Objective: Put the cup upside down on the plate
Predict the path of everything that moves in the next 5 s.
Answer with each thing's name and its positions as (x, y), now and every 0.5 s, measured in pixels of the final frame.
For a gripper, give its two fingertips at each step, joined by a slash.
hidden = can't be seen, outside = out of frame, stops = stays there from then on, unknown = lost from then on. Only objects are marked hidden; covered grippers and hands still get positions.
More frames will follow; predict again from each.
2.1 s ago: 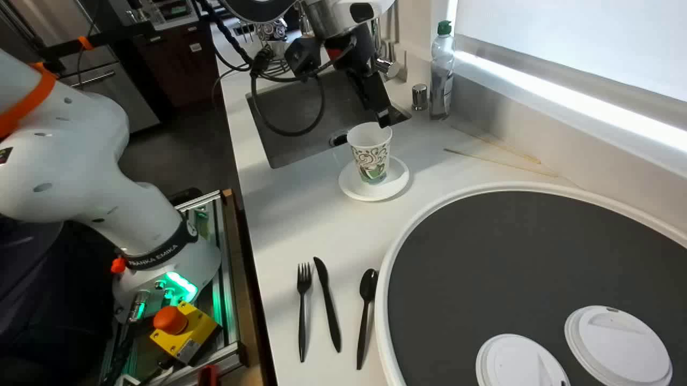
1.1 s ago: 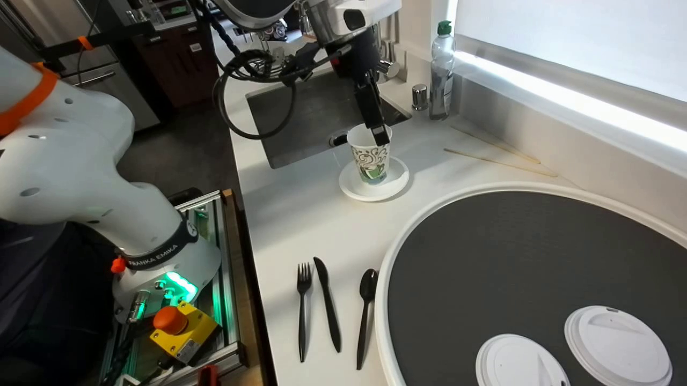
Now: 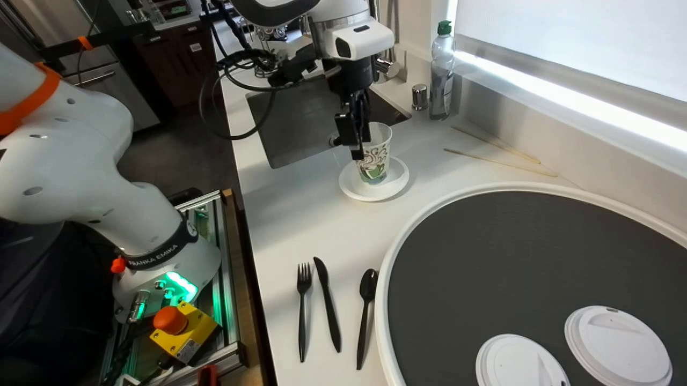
patterned paper cup: (370, 152) (377, 136) (384, 119) (390, 109) (395, 112) (398, 115) (400, 118) (407, 116) (412, 121) (413, 132) (414, 143)
gripper: (359, 159)/(365, 142) (363, 153)/(364, 150) (376, 124)/(376, 124) (386, 115)/(386, 114) (388, 117)/(388, 116) (397, 130)/(397, 124) (400, 151)/(401, 131) (416, 145)/(412, 122) (423, 147)/(418, 127) (432, 150)/(428, 133) (438, 147)/(442, 128)

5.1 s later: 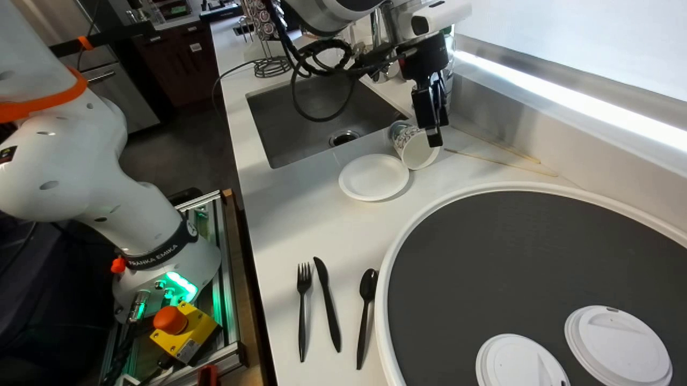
patterned paper cup: (414, 145) (414, 145) (414, 145) (414, 145) (414, 145) (414, 145) (414, 145) (414, 145) (414, 145) (414, 145) (445, 155)
gripper: (438, 145)/(443, 127) (404, 127)/(420, 112) (378, 109)/(399, 95) (378, 112)/(403, 99) (369, 112)/(403, 101) (378, 111)/(410, 96) (372, 121)/(401, 105) (379, 127)/(405, 109) (382, 133)/(407, 115) (389, 135)/(403, 124) (397, 132)/(398, 131)

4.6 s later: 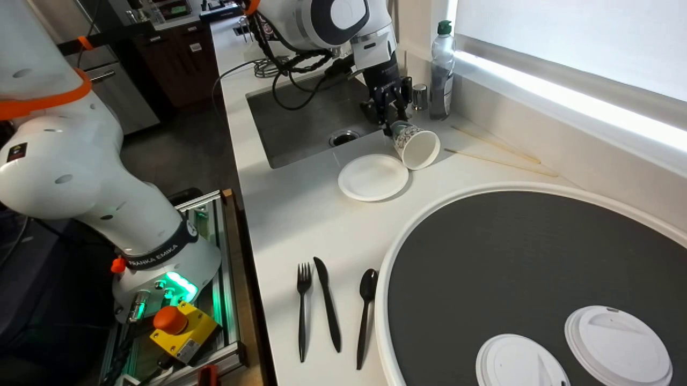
patterned paper cup: (414, 145) (452, 157) (470, 163) stops
gripper: (389, 135)/(403, 125) (398, 132)/(399, 132) (409, 125)/(420, 116) (438, 121)/(461, 99) (461, 127)/(482, 106) (476, 128)/(489, 113) (484, 132)/(491, 121) (494, 138)/(496, 130) (496, 143)/(497, 137) (500, 143)/(499, 140) (504, 140)/(503, 139)

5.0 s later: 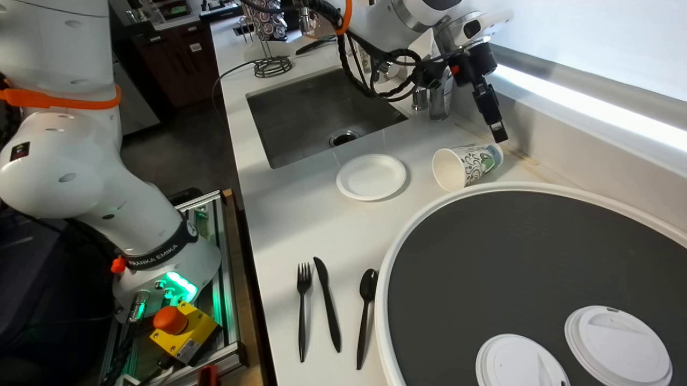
patterned paper cup: (466, 166) (466, 166) (466, 166) (465, 167) (462, 168) (452, 172) (444, 172) (439, 168) stops
gripper: (504, 140)/(503, 139) (507, 136)/(507, 136) (502, 137)/(501, 135) (493, 137)/(494, 139) (486, 144)/(490, 147) (477, 139)/(484, 147) (473, 143)/(479, 150) (451, 131)/(466, 141) (438, 136)/(458, 145) (433, 143)/(455, 151) (438, 145)/(459, 152)

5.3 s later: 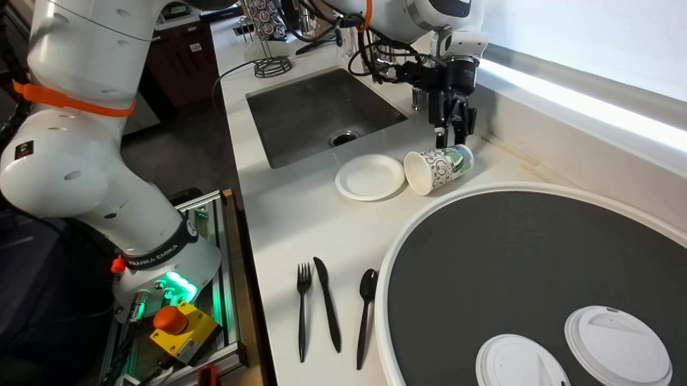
patterned paper cup: (438, 169) (443, 169) (449, 168) (455, 165) (461, 149) (457, 124) (443, 114) (401, 120) (370, 135) (368, 144) (374, 147)
gripper: (443, 148)/(460, 153) (452, 149)/(459, 151) (456, 148)/(460, 149) (464, 137)/(467, 138) (471, 119)/(475, 120) (467, 95)/(471, 94) (453, 85)/(457, 83) (401, 96)/(405, 93) (370, 113)/(373, 110) (367, 125)/(370, 122) (371, 128)/(374, 125)

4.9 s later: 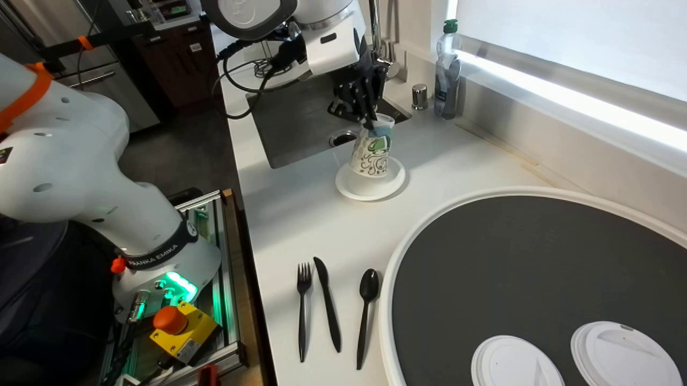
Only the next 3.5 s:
small white plate: (370, 177) (372, 174) (377, 164) stops
gripper: (369, 129)/(372, 125) (374, 128)/(377, 125) (378, 127)/(381, 123) (378, 128)/(382, 124) (371, 135)/(389, 115) (366, 136)/(394, 104) (358, 132)/(382, 102) (360, 116)/(375, 85)

